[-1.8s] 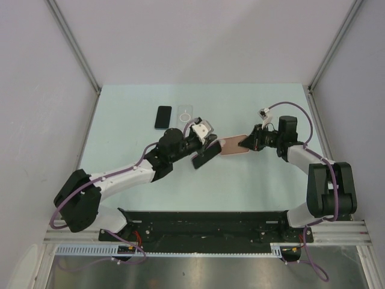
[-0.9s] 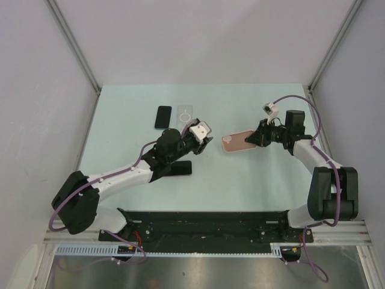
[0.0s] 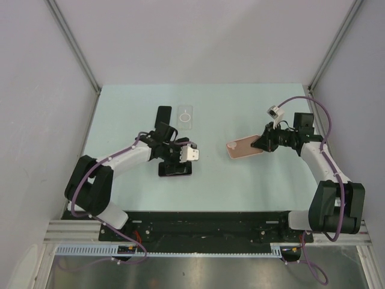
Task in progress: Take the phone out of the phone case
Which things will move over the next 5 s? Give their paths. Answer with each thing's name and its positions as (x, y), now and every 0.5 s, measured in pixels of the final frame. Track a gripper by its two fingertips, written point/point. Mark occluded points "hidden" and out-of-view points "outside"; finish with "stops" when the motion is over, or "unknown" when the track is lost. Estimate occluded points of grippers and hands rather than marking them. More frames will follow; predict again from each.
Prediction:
black phone: (175, 169) (175, 169) (175, 169) (175, 169) (175, 169) (181, 171) (195, 168) (196, 167) (197, 167) (202, 168) (208, 170)
pink phone case: (245, 147) (245, 147) (245, 148) (245, 147) (246, 147) (249, 144) (265, 137) stops
robot's left gripper: (183, 153)/(181, 172) (178, 161)/(176, 180) (178, 159)/(176, 177) (178, 159)/(177, 177) (178, 162)/(177, 176) (186, 166)/(182, 179) (208, 167)/(201, 177) (205, 139)/(200, 158) (186, 134)/(182, 152) (189, 148)/(183, 166) (200, 158)/(192, 176)
robot's right gripper: (251, 144)/(252, 144) (252, 145)/(252, 145) (252, 145)/(252, 145) (252, 145)/(252, 145) (253, 144)/(253, 144) (257, 141)/(258, 141) (273, 136)/(274, 136) stops

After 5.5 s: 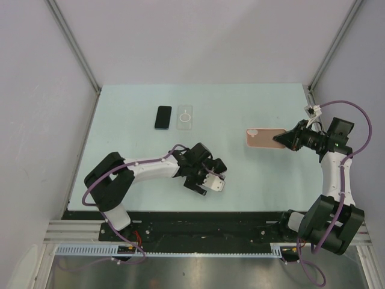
black phone: (211, 172) (211, 172) (211, 172) (213, 176) (216, 178) (219, 177) stops
pink phone case: (266, 138) (266, 138) (267, 138) (267, 138) (267, 138) (267, 138) (267, 138) (262, 142) (249, 154) (236, 165) (235, 165)
robot's left gripper: (206, 167)/(198, 186) (199, 153)/(193, 172) (200, 151)/(194, 169) (208, 162)/(200, 180) (213, 164)/(206, 183) (216, 162)/(210, 181) (219, 163)/(213, 182) (218, 159)/(212, 178) (220, 141)/(218, 164) (227, 153)/(225, 174) (231, 161)/(230, 171)
robot's right gripper: (274, 137)/(275, 137) (275, 137)/(275, 137) (275, 137)/(275, 137) (275, 137)/(275, 137) (275, 137)/(275, 137) (276, 137)/(276, 137) (276, 137)/(276, 137) (275, 138)/(276, 138) (254, 152)/(255, 151) (240, 160)/(240, 160) (239, 160)/(239, 160)

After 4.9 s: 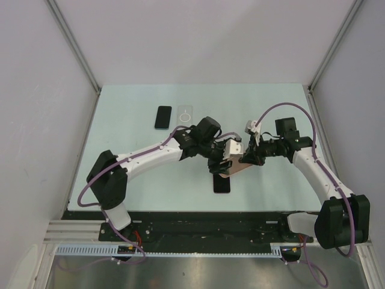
pink phone case: (235, 165) (235, 165) (240, 165) (246, 170) (250, 181) (253, 179) stops
robot's left gripper: (231, 160)/(230, 174) (232, 162)/(232, 162) (238, 157)/(238, 157) (243, 175)/(243, 175) (247, 180)/(247, 180) (244, 173)/(252, 173) (243, 165)/(254, 165) (205, 120)/(220, 119) (180, 115)/(196, 116) (165, 122)/(182, 125) (148, 122)/(167, 128)
robot's right gripper: (239, 160)/(239, 159) (239, 163)/(242, 155) (260, 145)/(272, 134) (265, 142)/(279, 132) (267, 141)/(280, 131) (268, 143)/(282, 132) (268, 166)/(283, 155) (267, 174)/(282, 162) (265, 171)/(279, 159) (262, 167)/(276, 155) (268, 161)/(284, 150)

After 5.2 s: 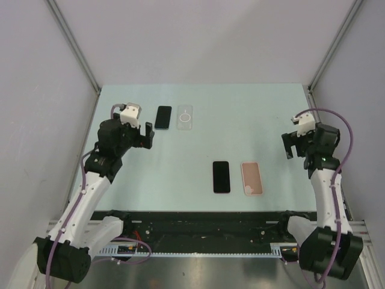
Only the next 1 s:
robot's left gripper: (132, 126)/(153, 132) (107, 136)/(130, 138) (109, 139)/(132, 142)
robot's right gripper: (287, 146)/(309, 139) (299, 145)/(327, 143) (299, 150)/(326, 151)

